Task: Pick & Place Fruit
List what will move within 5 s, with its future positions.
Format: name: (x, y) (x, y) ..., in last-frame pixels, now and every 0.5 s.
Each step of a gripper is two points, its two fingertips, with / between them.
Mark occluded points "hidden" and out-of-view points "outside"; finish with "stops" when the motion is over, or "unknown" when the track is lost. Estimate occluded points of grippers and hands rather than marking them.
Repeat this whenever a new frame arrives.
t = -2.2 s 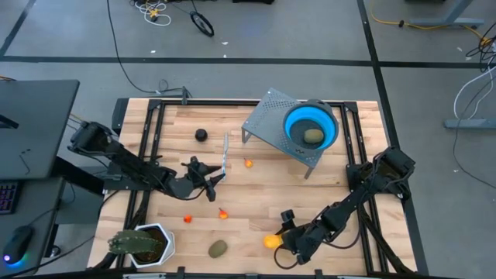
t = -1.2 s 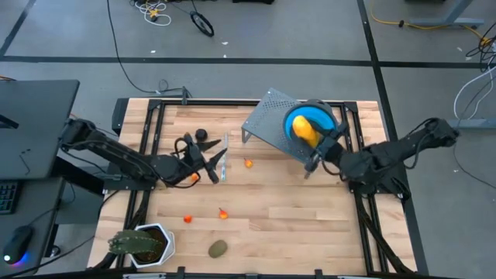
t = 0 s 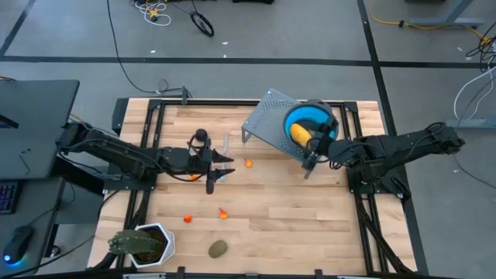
orange-red cherry: (223, 215) (223, 215) (223, 215) (224, 214) (224, 214) (227, 212) (231, 208) (237, 194) (246, 176) (251, 173) (253, 172)
robot's left gripper: (234, 162)/(235, 171) (228, 184)/(229, 193) (231, 195)/(233, 208) (229, 205)/(230, 219) (226, 206)/(226, 221) (225, 207)/(225, 219) (226, 209)/(225, 217) (241, 191)/(242, 199) (251, 167)/(253, 173) (254, 168)/(254, 173) (257, 170)/(256, 173)
robot's right gripper: (294, 141)/(303, 126) (287, 157)/(291, 140) (285, 160)/(288, 143) (282, 159)/(286, 142) (281, 157)/(286, 140) (281, 157)/(286, 140) (281, 159)/(285, 142) (273, 175)/(274, 156) (260, 178)/(262, 160) (255, 176)/(257, 159) (252, 177)/(254, 160)

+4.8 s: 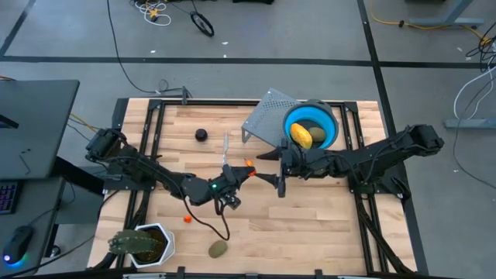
orange-red cherry: (252, 172) (254, 172) (254, 170) (254, 162) (284, 137) (294, 129) (297, 127) (300, 124) stops
robot's left gripper: (255, 168)/(254, 171) (257, 169)/(256, 171) (256, 167)/(256, 171) (257, 172)/(257, 177) (254, 168)/(257, 180) (258, 172)/(259, 184) (253, 165)/(256, 176) (248, 167)/(251, 178) (230, 167)/(233, 178) (202, 174)/(205, 184) (195, 174)/(198, 185)
robot's right gripper: (255, 175)/(257, 158) (250, 178)/(251, 161) (250, 174)/(252, 162) (251, 166)/(252, 159) (277, 140)/(280, 134) (312, 126)/(318, 120) (311, 127)/(321, 118) (298, 148)/(302, 135) (286, 166)/(287, 152) stops

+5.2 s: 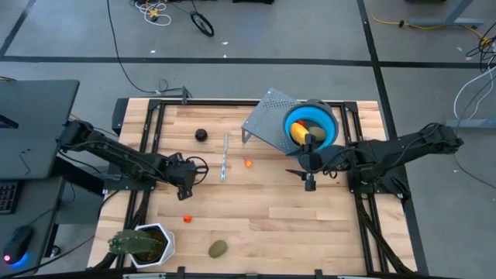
orange-red cherry: hidden hidden (195, 180) (204, 182) (221, 174) (241, 161) (258, 162) (262, 163) (262, 162) (273, 146) (294, 128)
robot's left gripper: (189, 172)/(192, 184) (191, 174)/(194, 186) (191, 176)/(194, 186) (194, 180)/(196, 186) (229, 168)/(229, 175) (242, 155)/(244, 161) (261, 158)/(262, 164) (263, 159)/(263, 164) (263, 160)/(263, 165) (257, 158)/(259, 167) (250, 163)/(254, 175)
robot's right gripper: (286, 170)/(287, 156) (285, 171)/(286, 157) (284, 171)/(285, 156) (284, 171)/(285, 156) (276, 175)/(276, 160) (258, 165)/(260, 152) (256, 166)/(258, 153) (256, 166)/(258, 153) (257, 164)/(258, 157) (258, 156)/(260, 150) (295, 126)/(299, 121)

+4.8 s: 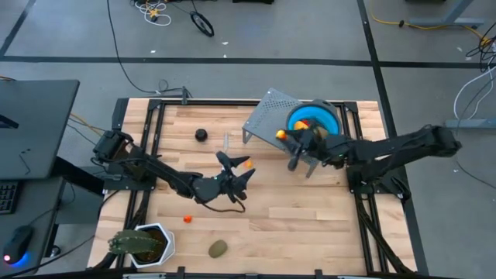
orange-red cherry: (281, 134) (315, 119) (312, 126) stops
orange-red cherry: (249, 164) (249, 164) (249, 164) (249, 164) (249, 164) (251, 165) (256, 168) (261, 171) (264, 170) (266, 166) (267, 167)
robot's left gripper: (250, 157)/(255, 169) (250, 158)/(255, 170) (246, 155)/(252, 167) (246, 153)/(256, 163) (245, 154)/(255, 163) (243, 156)/(252, 164) (246, 160)/(250, 165) (258, 164)/(261, 170) (264, 163)/(265, 169) (266, 161)/(267, 164) (268, 163)/(269, 166)
robot's right gripper: (276, 137)/(279, 131) (310, 120)/(316, 115) (309, 122)/(320, 112) (303, 128)/(312, 117) (303, 130)/(312, 118) (303, 130)/(312, 119) (303, 130)/(312, 119) (300, 138)/(307, 126) (295, 149)/(299, 136) (277, 164)/(278, 150) (272, 169)/(271, 154)

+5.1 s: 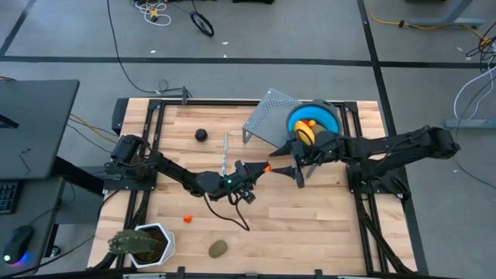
orange-red cherry: (267, 167) (267, 167) (267, 163) (266, 157) (274, 139) (286, 127) (297, 125) (308, 123) stops
robot's left gripper: (268, 163)/(269, 166) (268, 163)/(269, 166) (268, 162)/(268, 165) (267, 161)/(268, 165) (262, 160)/(266, 169) (254, 156)/(263, 168) (261, 166)/(267, 180) (257, 162)/(264, 175) (243, 151)/(250, 164) (224, 141)/(232, 152) (223, 146)/(233, 154)
robot's right gripper: (271, 170)/(270, 156) (265, 171)/(264, 157) (265, 168)/(264, 160) (264, 164)/(264, 158) (266, 148)/(267, 142) (299, 122)/(303, 116) (311, 122)/(317, 117) (307, 126)/(316, 117) (296, 164)/(295, 151) (293, 167)/(292, 153) (292, 166)/(291, 152)

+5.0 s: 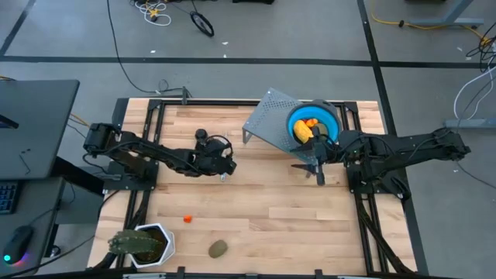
knife with pale blue handle: (225, 157) (225, 157) (225, 157) (224, 157) (224, 157) (223, 156) (223, 156) (224, 156) (222, 152) (219, 142) (218, 128)
robot's left gripper: (223, 145)/(233, 153) (222, 157)/(233, 163) (216, 157)/(227, 162) (217, 161)/(228, 166) (215, 162)/(225, 166) (216, 163)/(221, 166) (218, 164)/(220, 165) (218, 165)/(220, 165) (219, 165)/(221, 166) (212, 152)/(215, 153) (221, 129)/(224, 130)
robot's right gripper: (292, 166)/(291, 152) (290, 145)/(293, 129) (288, 143)/(292, 128) stops

